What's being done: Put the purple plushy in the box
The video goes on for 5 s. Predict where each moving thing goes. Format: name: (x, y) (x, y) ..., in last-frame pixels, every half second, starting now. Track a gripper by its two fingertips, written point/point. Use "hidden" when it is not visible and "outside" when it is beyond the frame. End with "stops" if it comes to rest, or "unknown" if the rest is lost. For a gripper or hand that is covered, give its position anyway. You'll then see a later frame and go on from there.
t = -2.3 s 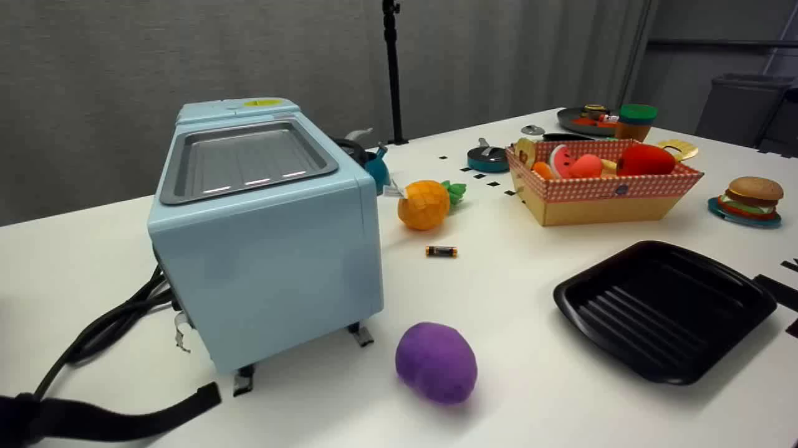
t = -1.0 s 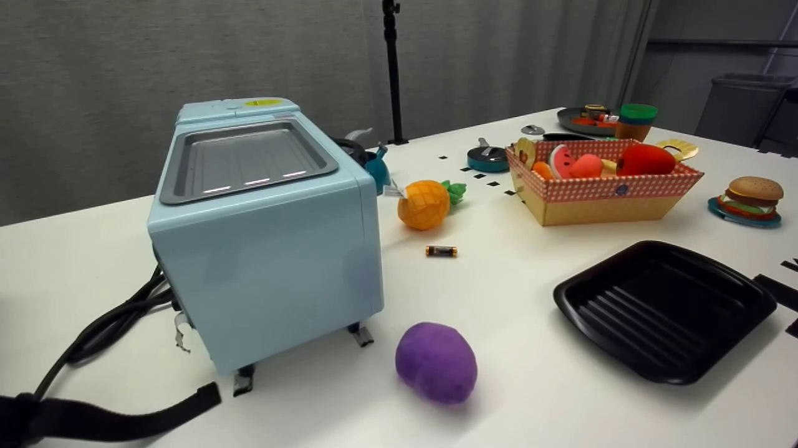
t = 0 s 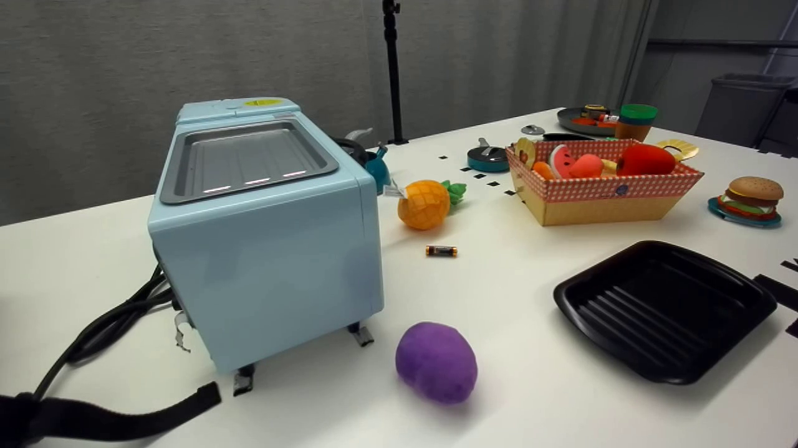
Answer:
gripper: outside (710, 134)/(762, 177) (626, 147)/(676, 199) (624, 149)/(674, 202) (623, 154)/(673, 207) (577, 200)/(627, 259) (503, 243)/(538, 308) (459, 265)/(478, 332) (451, 301)/(467, 372) (438, 315)/(451, 388) (436, 332)/(442, 374)

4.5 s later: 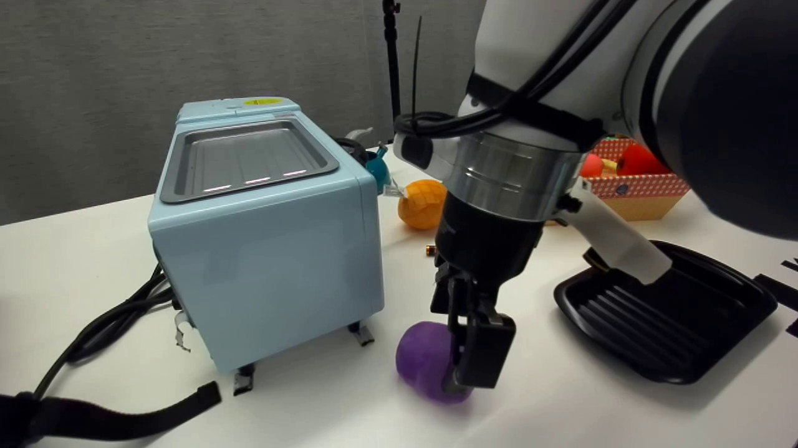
purple plushy: (436, 362) (434, 361) (431, 307) (427, 249) (459, 129) (507, 32) (551, 0) hidden hidden (596, 0) (588, 54)
gripper: (439, 314)/(452, 387) (436, 331)/(442, 376) (437, 333)/(439, 349) (431, 257)/(430, 266) (456, 117)/(452, 122) (520, 18)/(515, 19) outside outside outside outside outside

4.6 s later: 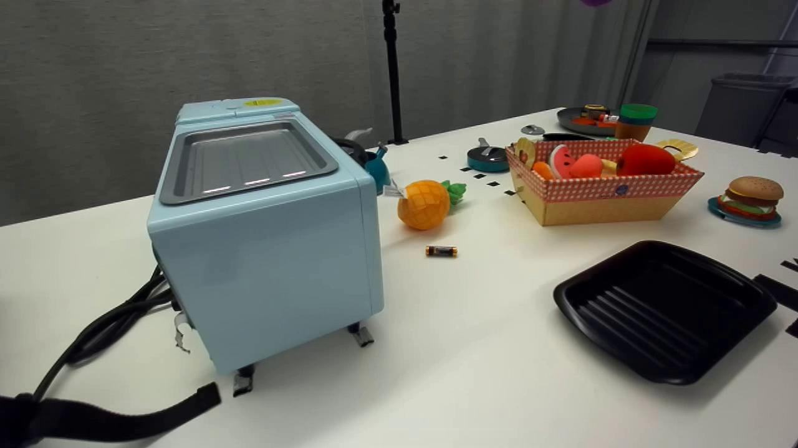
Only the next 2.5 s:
purple plushy: (596, 0) (586, 67) (575, 135) (571, 162) stops

